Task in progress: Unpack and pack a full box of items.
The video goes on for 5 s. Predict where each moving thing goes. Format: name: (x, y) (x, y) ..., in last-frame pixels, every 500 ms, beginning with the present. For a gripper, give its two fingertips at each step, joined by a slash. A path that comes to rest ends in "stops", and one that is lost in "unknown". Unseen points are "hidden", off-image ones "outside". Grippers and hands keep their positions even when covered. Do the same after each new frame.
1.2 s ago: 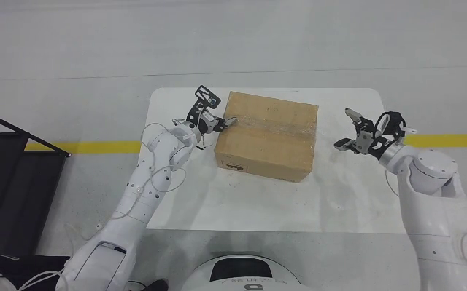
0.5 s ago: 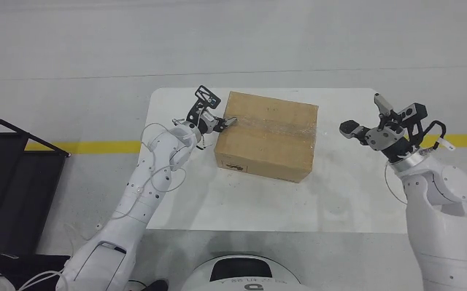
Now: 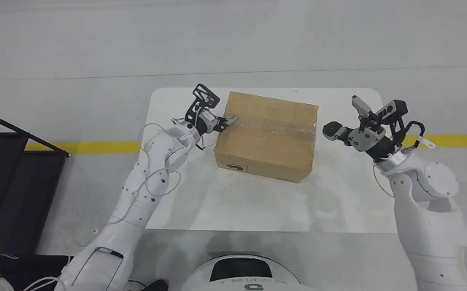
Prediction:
robot's left gripper: (208, 94)/(239, 120) (180, 92)/(216, 112) (185, 96)/(220, 117) (190, 92)/(224, 115) (199, 93)/(230, 118) (200, 91)/(231, 117) (199, 93)/(230, 118) (203, 98)/(233, 126) (204, 96)/(235, 124) (203, 96)/(234, 124) (198, 96)/(229, 121)
robot's right gripper: (356, 96)/(324, 126) (301, 97)/(289, 126) (249, 104)/(255, 128) (236, 103)/(245, 127) (228, 102)/(240, 126) (222, 100)/(238, 123) (223, 100)/(242, 121) (227, 92)/(241, 111) (230, 109)/(230, 109) (247, 103)/(248, 104) (240, 114)/(241, 114)

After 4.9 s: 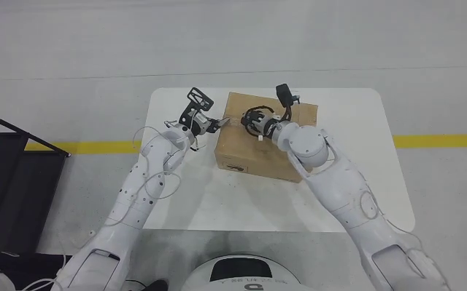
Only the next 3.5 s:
robot's left gripper: (198, 96)/(229, 121) (198, 96)/(230, 121) (198, 96)/(230, 121) (198, 96)/(230, 121) (198, 96)/(230, 121) (198, 96)/(230, 121) (187, 88)/(223, 112) (156, 87)/(196, 105)
robot's right gripper: (243, 113)/(243, 113) (237, 116)/(237, 116) (254, 121)/(254, 121) (276, 121)/(276, 121) (299, 122)/(300, 122) (323, 126)/(323, 126) (353, 109)/(353, 110) (369, 100)/(360, 113)

